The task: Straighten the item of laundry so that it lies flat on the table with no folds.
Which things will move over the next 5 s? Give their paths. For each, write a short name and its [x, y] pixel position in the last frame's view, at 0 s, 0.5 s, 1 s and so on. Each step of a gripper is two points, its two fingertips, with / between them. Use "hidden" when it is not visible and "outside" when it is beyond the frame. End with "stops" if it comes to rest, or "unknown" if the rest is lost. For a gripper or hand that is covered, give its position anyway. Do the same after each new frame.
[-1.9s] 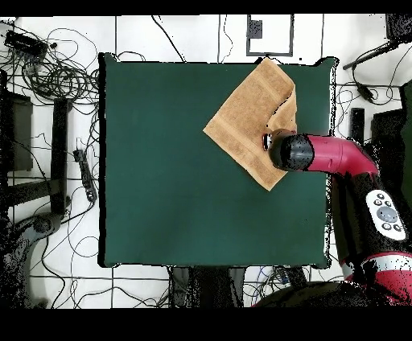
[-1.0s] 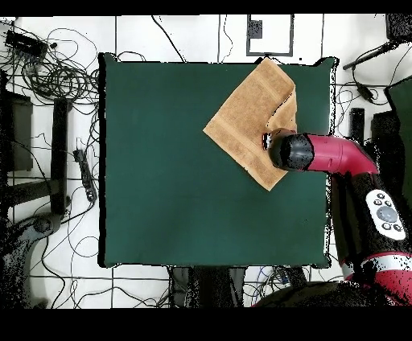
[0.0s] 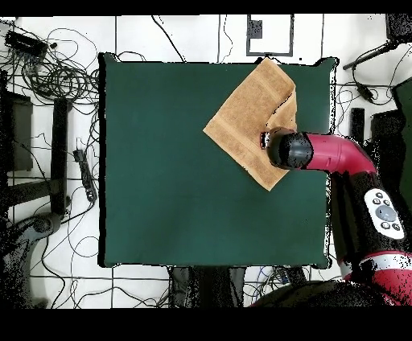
gripper: [274, 135]/[274, 135] [271, 134]/[271, 134] [267, 133]/[267, 133] [268, 133]/[268, 133] [266, 133]/[266, 133] [264, 132]/[264, 132] [264, 132]/[264, 132] [264, 132]/[264, 132] [266, 133]/[266, 133] [273, 130]/[273, 130] [284, 121]/[284, 121]

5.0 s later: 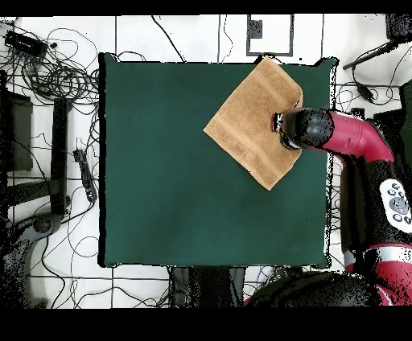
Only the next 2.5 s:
tan towel: [261, 122] [263, 122] [266, 123] [268, 123] [268, 121] [267, 111]
gripper: [284, 121]/[284, 121] [291, 119]/[291, 119] [297, 127]/[297, 127] [294, 129]/[294, 129] [294, 124]/[294, 124] [298, 105]/[298, 105]

